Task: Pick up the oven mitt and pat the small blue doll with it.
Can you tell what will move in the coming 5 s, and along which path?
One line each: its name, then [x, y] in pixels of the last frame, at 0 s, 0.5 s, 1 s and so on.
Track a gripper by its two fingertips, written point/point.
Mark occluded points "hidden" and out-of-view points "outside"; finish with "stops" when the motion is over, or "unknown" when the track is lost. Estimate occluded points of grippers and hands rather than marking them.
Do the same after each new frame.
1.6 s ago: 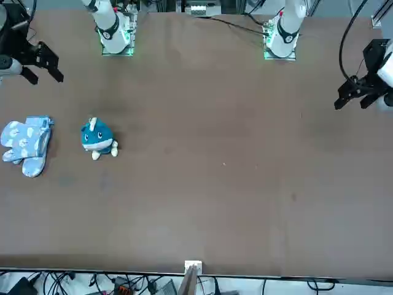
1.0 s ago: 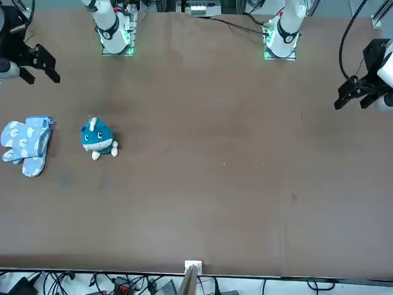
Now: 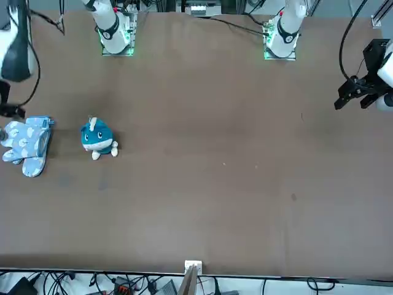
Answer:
blue patterned oven mitt: [25, 142] [25, 142] [25, 142] [25, 142] [25, 142] [25, 142] [25, 142] [20, 142] [10, 141] [29, 135] [47, 129]
left gripper: [14, 116]/[24, 115] [25, 126]/[34, 124] [36, 136]/[44, 133] [39, 144]/[48, 139] [42, 146]/[51, 142] [43, 144]/[49, 141] [44, 143]/[48, 141] [38, 139]/[42, 138] [27, 134]/[30, 132] [37, 128]/[40, 126] [47, 123]/[49, 120]

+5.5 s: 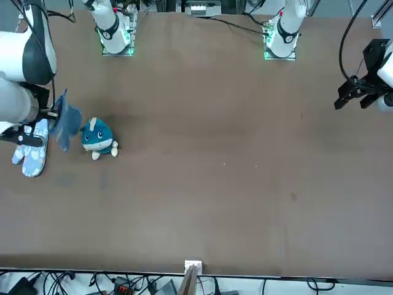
blue patterned oven mitt: [65, 122] [72, 131] [63, 141] [59, 136] [66, 130] [68, 138] [59, 140] [60, 131] [61, 127] [46, 128] [31, 129]
left gripper: [57, 117]/[58, 114] [63, 128]/[64, 125] [53, 136]/[54, 133] [49, 132]/[51, 129] [58, 130]/[59, 127] [60, 137]/[61, 134] [50, 138]/[52, 135] [51, 130]/[53, 127] [50, 127]/[51, 124] [35, 129]/[36, 126] [20, 130]/[21, 127]

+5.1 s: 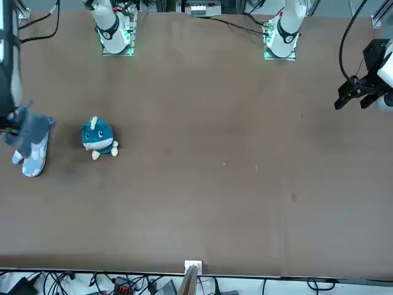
blue patterned oven mitt: [27, 129] [16, 132] [6, 134] [8, 138] [22, 142] [29, 144] stops
left gripper: [16, 130]/[17, 127] outside outside outside [38, 135]/[41, 133] [49, 139]/[54, 135] [42, 140]/[50, 138] [14, 133]/[36, 133] [13, 117]/[41, 115] [22, 105]/[50, 103] [27, 98]/[53, 96]

